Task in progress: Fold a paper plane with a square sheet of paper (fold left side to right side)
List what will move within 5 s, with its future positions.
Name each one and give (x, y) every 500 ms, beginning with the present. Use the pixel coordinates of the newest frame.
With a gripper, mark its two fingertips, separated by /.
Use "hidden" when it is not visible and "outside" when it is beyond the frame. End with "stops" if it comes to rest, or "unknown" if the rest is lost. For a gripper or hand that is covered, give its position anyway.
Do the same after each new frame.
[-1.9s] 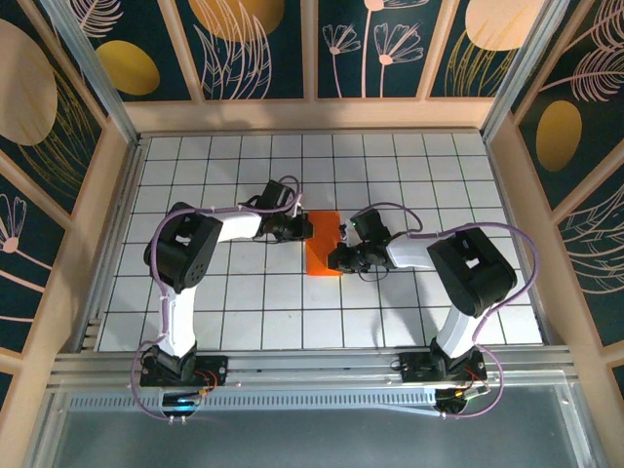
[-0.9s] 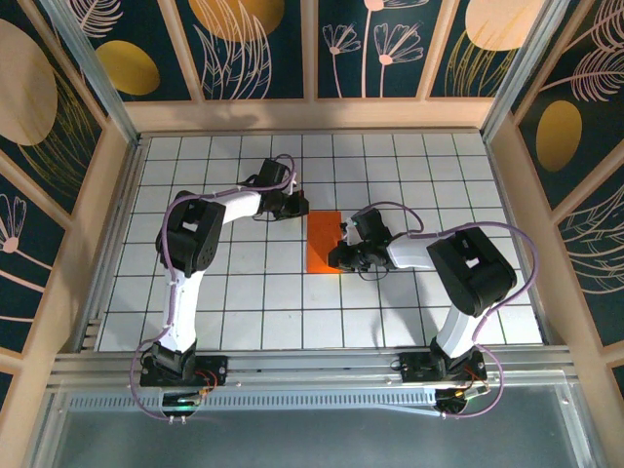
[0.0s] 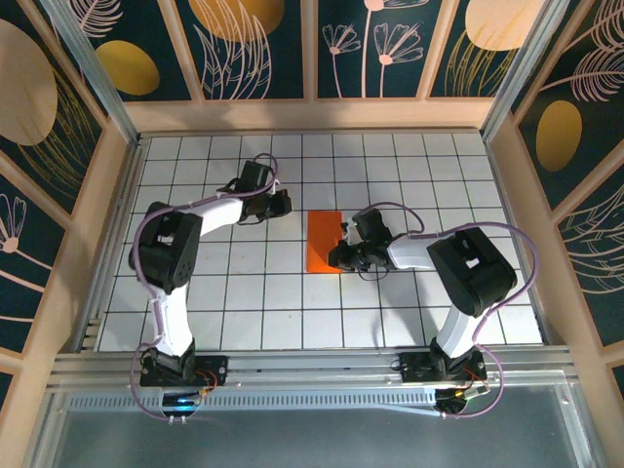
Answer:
robot's left gripper: (289, 208)/(289, 208) (313, 240)/(313, 240) (312, 246)/(312, 246) (310, 247)/(310, 247) (311, 248)/(311, 248) (311, 248)/(311, 248) (311, 248)/(311, 248) (310, 248)/(311, 248) (314, 239)/(325, 242) (329, 260)/(348, 271) (327, 254)/(343, 266)
robot's right gripper: (329, 264)/(330, 264) (329, 264)/(330, 264) (328, 263)/(330, 264) (338, 252)/(347, 256) (335, 265)/(344, 269) (333, 257)/(340, 261) (333, 239)/(340, 243) (337, 239)/(338, 240) stops

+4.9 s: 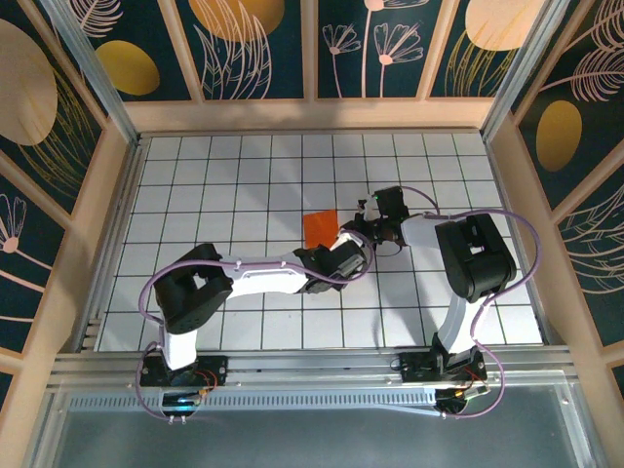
robot's left gripper: (326, 256)/(344, 269) (335, 259)/(335, 260) (335, 253)/(335, 253) (333, 256)/(333, 256) (331, 259)/(331, 259) (328, 259)/(328, 259) (319, 258)/(319, 258) (312, 255)/(312, 255) stops
robot's right gripper: (337, 238)/(337, 238) (338, 238)/(338, 238) (349, 215)/(356, 219) (356, 252)/(356, 252) (341, 272)/(341, 272) stops

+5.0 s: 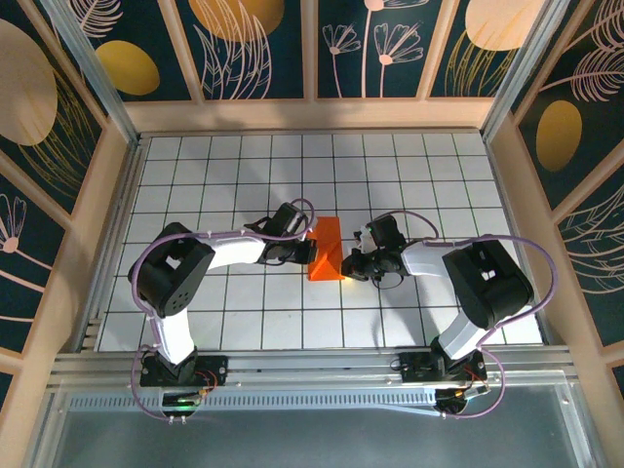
robot's right gripper: (341, 274)/(341, 274) (341, 274)/(341, 274) (341, 274)/(341, 274) (341, 274)/(341, 274) (341, 273)/(341, 274) (342, 271)/(342, 271) (326, 258)/(326, 258) (322, 257)/(322, 257) (321, 254)/(321, 254) (326, 260)/(327, 260) (327, 260)/(328, 260)

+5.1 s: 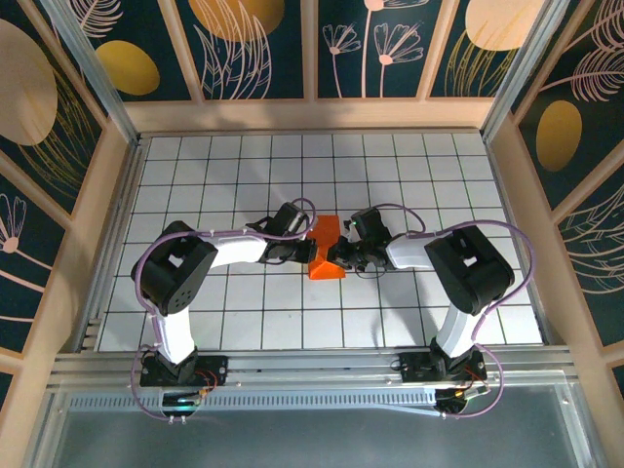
robot's left gripper: (310, 252)/(313, 253) (304, 239)/(310, 240) (319, 268)/(320, 268) (319, 267)/(320, 267) (315, 270)/(315, 270) stops

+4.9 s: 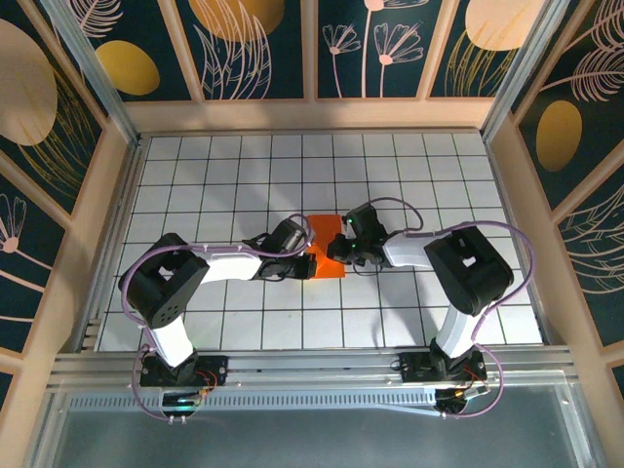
robot's left gripper: (313, 270)/(313, 270) (314, 269)/(314, 269) (314, 269)/(314, 269) (314, 269)/(314, 269) (314, 268)/(314, 269) (314, 269)/(314, 269) (313, 268)/(314, 268) (313, 269)/(313, 269) (322, 265)/(322, 265) (328, 265)/(328, 265) (327, 265)/(327, 265)
robot's right gripper: (329, 254)/(329, 254) (340, 244)/(341, 244) (351, 235)/(351, 235) (325, 252)/(325, 252) (329, 251)/(329, 251) (326, 243)/(326, 243) (327, 246)/(327, 246) stops

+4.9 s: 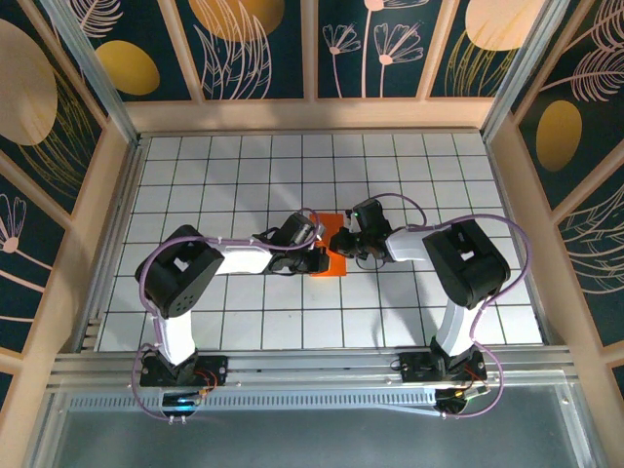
robot's left gripper: (327, 265)/(327, 265) (323, 268)/(323, 268) (315, 273)/(315, 273) (318, 260)/(318, 260) (326, 260)/(326, 260) (327, 260)/(327, 260) (317, 270)/(317, 270) (305, 276)/(305, 276) (300, 246)/(310, 244) (312, 245)/(316, 245) (314, 240)/(315, 240)
robot's right gripper: (331, 247)/(331, 247) (331, 247)/(331, 247) (331, 247)/(332, 247) (332, 247)/(332, 247) (332, 247)/(332, 247) (332, 247)/(333, 247) (332, 247)/(333, 247) (332, 246)/(332, 247) (337, 222)/(356, 229) (348, 222)/(367, 233) (344, 224)/(361, 233)

